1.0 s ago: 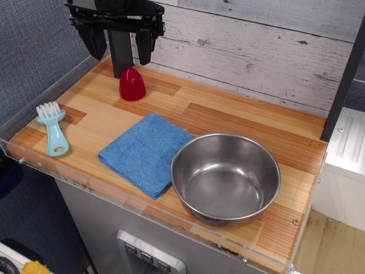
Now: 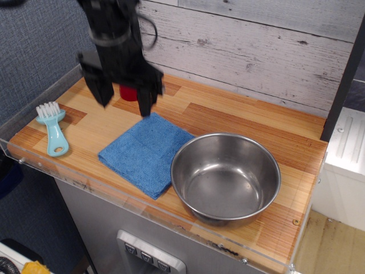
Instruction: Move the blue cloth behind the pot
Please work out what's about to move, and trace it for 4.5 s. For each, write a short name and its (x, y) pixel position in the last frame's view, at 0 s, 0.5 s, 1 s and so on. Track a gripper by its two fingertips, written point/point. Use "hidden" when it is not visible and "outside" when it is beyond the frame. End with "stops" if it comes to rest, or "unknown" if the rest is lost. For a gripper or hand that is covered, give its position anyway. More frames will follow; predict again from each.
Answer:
blue cloth: (148, 154) (150, 152) (152, 150) (168, 133) (193, 113) (229, 108) (240, 110) (241, 122) stops
black robot gripper: (104, 106)/(145, 116) (109, 137)/(148, 149) (115, 155)/(151, 168) (130, 140)/(164, 152) (156, 120)/(190, 132) (194, 111)/(227, 124) (204, 114)/(237, 127) (204, 121)/(240, 133) (204, 99)/(242, 110) (204, 75)/(246, 85)

